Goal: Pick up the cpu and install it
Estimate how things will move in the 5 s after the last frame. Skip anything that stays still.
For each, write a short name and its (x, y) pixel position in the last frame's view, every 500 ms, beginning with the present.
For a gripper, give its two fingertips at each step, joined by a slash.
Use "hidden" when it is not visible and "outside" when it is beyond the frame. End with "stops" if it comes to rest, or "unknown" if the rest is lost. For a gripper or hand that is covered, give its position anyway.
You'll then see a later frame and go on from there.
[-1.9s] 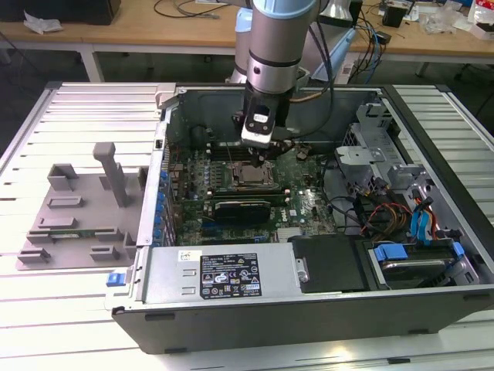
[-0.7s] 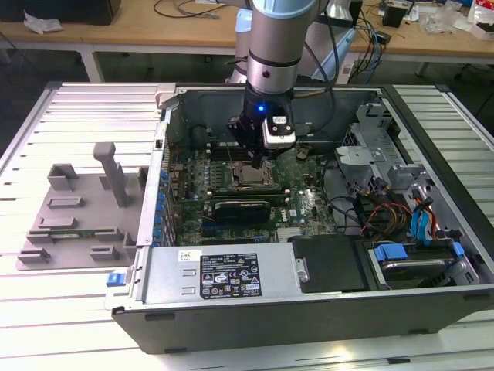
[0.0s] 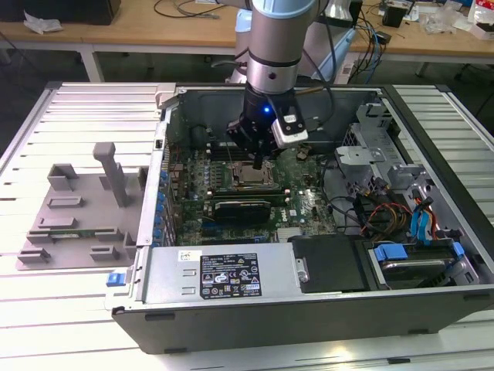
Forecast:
hooked metal CPU socket lever: (266, 173) (265, 173) (262, 174) (258, 175) (254, 178) (253, 181) stops
gripper: (258, 168)/(258, 168) (258, 168)/(258, 168) (257, 168)/(257, 168) (248, 171)/(248, 171) (243, 172)/(243, 172) (239, 175)/(239, 175) stops

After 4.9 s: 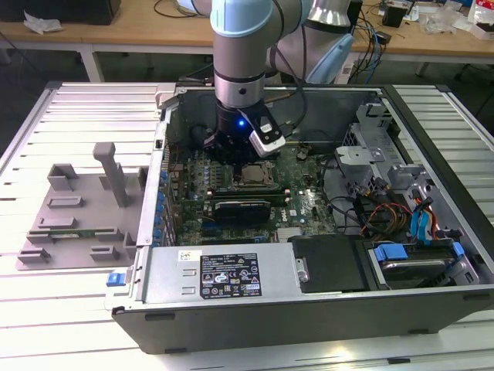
thin metal CPU socket lever: (229, 153) (230, 153) (231, 152) (234, 153) (237, 153) (239, 153) (240, 153) stops
gripper: (238, 177)/(238, 177) (238, 176)/(238, 176) (239, 171)/(238, 172) (247, 171)/(247, 171) (248, 166)/(248, 166) (252, 165)/(251, 165) (253, 162)/(253, 162) stops

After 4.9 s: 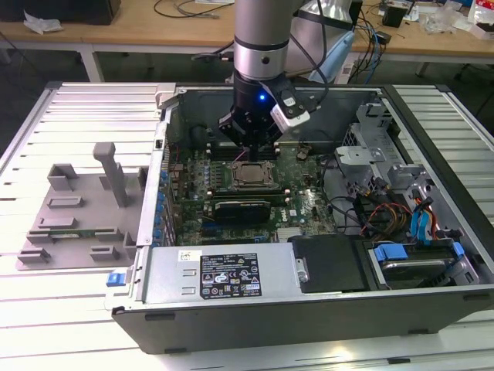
gripper: (253, 161)/(253, 161) (251, 157)/(251, 157) (250, 156)/(250, 156) (249, 156)/(249, 156) stops

